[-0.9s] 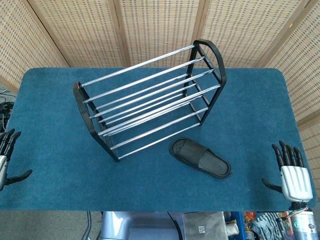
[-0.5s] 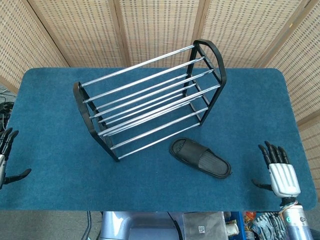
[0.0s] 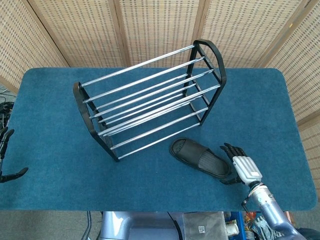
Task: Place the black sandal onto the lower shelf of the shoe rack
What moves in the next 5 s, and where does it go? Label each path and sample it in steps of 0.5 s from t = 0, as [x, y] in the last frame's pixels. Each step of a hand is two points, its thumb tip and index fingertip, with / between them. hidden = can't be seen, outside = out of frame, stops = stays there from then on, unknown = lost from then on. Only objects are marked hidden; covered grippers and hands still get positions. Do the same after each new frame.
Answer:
black sandal: [200, 157] [200, 157] [199, 157] [198, 156] [191, 153] [180, 141] [173, 129] [169, 119] stops
right robot hand: [220, 181]/[221, 146] [211, 179]/[212, 146] [206, 176]/[208, 144] [207, 172]/[209, 144] [202, 170]/[204, 144] [190, 159]/[194, 135] [181, 148]/[189, 126] [174, 140]/[185, 120] [169, 137]/[187, 118] [168, 137]/[187, 115] [173, 148]/[190, 120]

